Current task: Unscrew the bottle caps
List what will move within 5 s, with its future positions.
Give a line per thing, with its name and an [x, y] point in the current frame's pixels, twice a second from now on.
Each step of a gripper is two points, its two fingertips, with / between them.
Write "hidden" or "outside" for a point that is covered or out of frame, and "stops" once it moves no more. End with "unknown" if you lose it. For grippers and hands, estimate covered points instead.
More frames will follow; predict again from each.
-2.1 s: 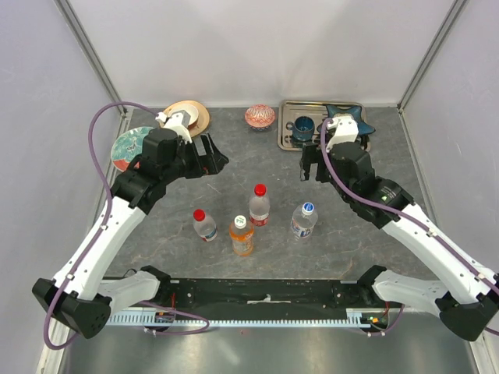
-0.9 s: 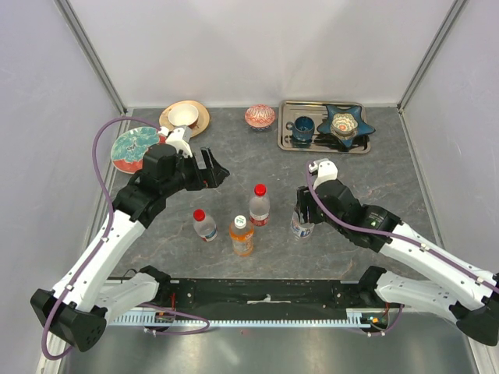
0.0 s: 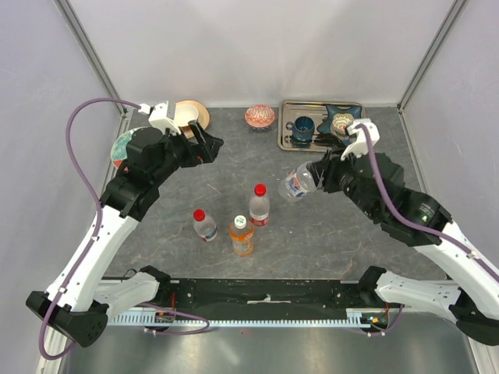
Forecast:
clear bottle with blue and white label: [300, 182] [277, 173] [253, 164] [250, 163] [247, 167] [244, 170] [244, 167] [241, 149] [231, 137] stops
blue and white bottle cap: hidden hidden hidden hidden hidden hidden hidden [258, 116] [244, 107] stops
robot's left gripper: [197, 144]/[222, 141] [228, 92]/[244, 105] [246, 115]/[252, 135] [255, 138]/[256, 157] [258, 154]/[259, 174] [264, 159]/[265, 178] [262, 161]/[264, 176] [246, 136]/[258, 150] [234, 131]/[249, 144] stops
robot's right gripper: [309, 165]/[319, 163] [296, 126]/[304, 125] [277, 131]/[281, 128] [276, 133]/[280, 128] [271, 135]/[274, 131] [266, 137]/[268, 134] [267, 135]/[277, 128] [285, 81]/[322, 82] [276, 108]/[311, 106] [257, 111]/[276, 107] [241, 113]/[255, 112]

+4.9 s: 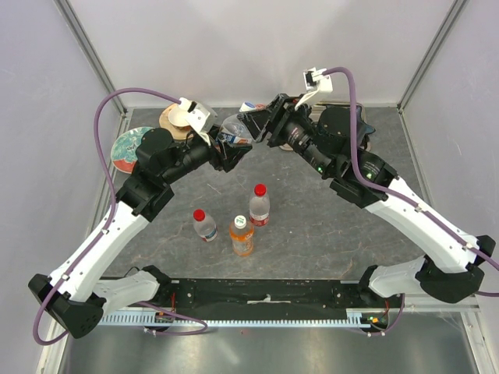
clear bottle with blue and white label: [233, 138] [235, 139] [235, 139] [236, 141] [245, 157] [244, 189] [246, 198] [245, 196] [229, 181] [222, 171] [220, 173]
blue and white bottle cap: [247, 108] [248, 111] [247, 110] [249, 111] [260, 120] [264, 160] [266, 173] [270, 174] hidden hidden hidden
robot's left gripper: [238, 131]/[252, 145] [238, 133]/[252, 146] [238, 133]/[252, 146] [238, 133]/[252, 147] [259, 147]/[264, 164] [263, 187]/[251, 206] [262, 196]/[248, 214] [265, 194]/[252, 212] [256, 168]/[256, 189] [233, 156]/[241, 176] [231, 158]/[239, 177]
robot's right gripper: [241, 114]/[255, 113] [249, 102]/[263, 103] [241, 109]/[256, 109] [244, 111]/[252, 111] [255, 121]/[261, 117] [262, 170]/[259, 159] [265, 182]/[260, 171] [271, 177]/[267, 166] [304, 137]/[312, 133] [306, 216]/[313, 216] [304, 221]/[311, 221]

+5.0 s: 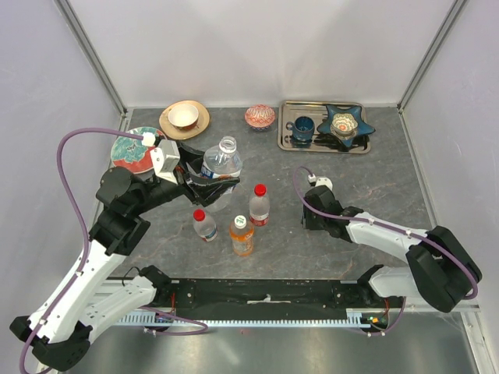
clear bottle with blue and white label: [220, 173] [221, 173] [241, 167] [250, 172] [253, 173] [262, 167] [313, 138] hidden hidden hidden hidden
robot's left gripper: [231, 158]/[239, 177] [231, 159]/[240, 178] [254, 155]/[261, 171] [264, 162]/[269, 178] [267, 162]/[272, 177] [262, 154]/[273, 178] [211, 131]/[236, 151] [191, 149]/[218, 163] [187, 155]/[215, 168] [191, 156]/[218, 169] [194, 158]/[220, 171]
robot's right gripper: [304, 221]/[311, 221] [297, 206]/[319, 206] [299, 122]/[316, 116] [263, 132]/[279, 125] [263, 142]/[275, 136] [271, 140]/[277, 137] [331, 110]/[342, 111] [337, 137]/[346, 139] [348, 140]/[356, 142] [349, 135]/[357, 138] [347, 134]/[355, 137]

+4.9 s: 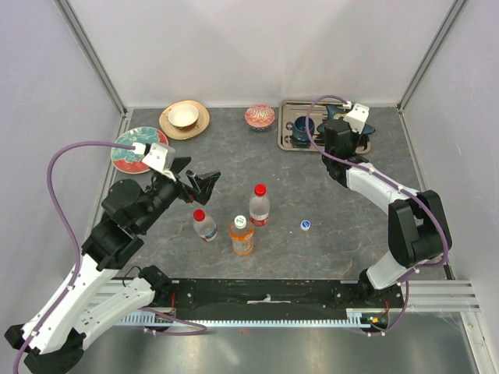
robot's left gripper: [193, 158]/[220, 171] [195, 159]/[221, 173] [196, 160]/[222, 174] [197, 161]/[223, 174] [197, 161]/[223, 174] [197, 161]/[223, 174] [187, 150]/[217, 154] [191, 156]/[219, 158] [191, 163]/[219, 166] [192, 167]/[219, 172] [193, 168]/[220, 172]
robot's right gripper: [348, 134]/[355, 137] [344, 137]/[351, 140] [338, 140]/[351, 144] [335, 143]/[353, 148] [334, 143]/[355, 148] [327, 130]/[351, 136] [282, 138]/[316, 136] [267, 144]/[297, 139] [250, 167]/[273, 159] [247, 188]/[267, 180] [254, 192]/[266, 187]

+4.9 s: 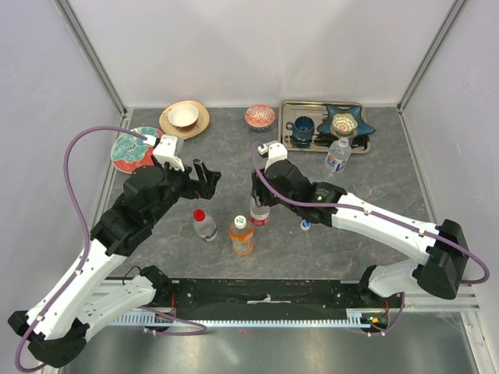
clear bottle with red label and red cap: [260, 206] [263, 184] [261, 143] [254, 157] [238, 175] [238, 177] [238, 176] [240, 172] stops
robot's left gripper: [193, 168]/[220, 172] [188, 154]/[217, 158] [195, 89]/[221, 96] [249, 141]/[252, 157] [256, 155]/[257, 175] [259, 166]/[260, 181] [259, 163]/[262, 177] [259, 157]/[268, 173] stops
robot's right gripper: [253, 192]/[267, 188] [268, 160]/[278, 158] [276, 123]/[287, 122] [268, 134]/[275, 131] [257, 146]/[262, 142] [256, 146]/[261, 142] [265, 136]/[279, 129] [276, 120]/[290, 118] [270, 128]/[283, 126] [267, 130]/[278, 129] [270, 132]/[271, 132]

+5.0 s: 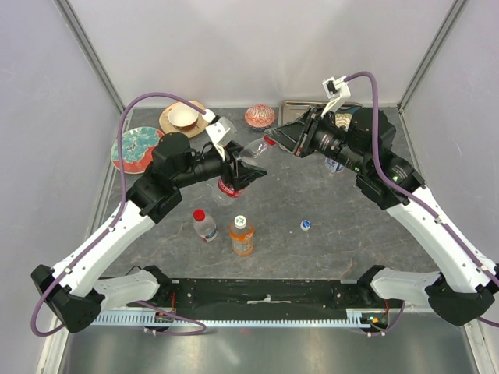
clear bottle with red label and red cap: [240, 171] [251, 192] [245, 202] [244, 204] [244, 203] [242, 190] [239, 163] [235, 149] [237, 155] stops
robot's left gripper: [257, 155]/[267, 171] [272, 181]/[269, 197] [268, 199]/[256, 215] [267, 202]/[254, 218] [267, 201]/[255, 217] [264, 192]/[254, 210] [257, 149]/[260, 167] [240, 135]/[253, 148] [246, 139]/[259, 153] stops
robot's right gripper: [270, 132]/[272, 132] [265, 151]/[267, 146] [271, 179]/[270, 170] [273, 185]/[270, 175] [273, 185]/[271, 172] [272, 196]/[268, 172] [272, 174]/[281, 148] [276, 104]/[298, 99] [256, 108]/[277, 105] [248, 115]/[265, 112] [251, 117]/[261, 115]

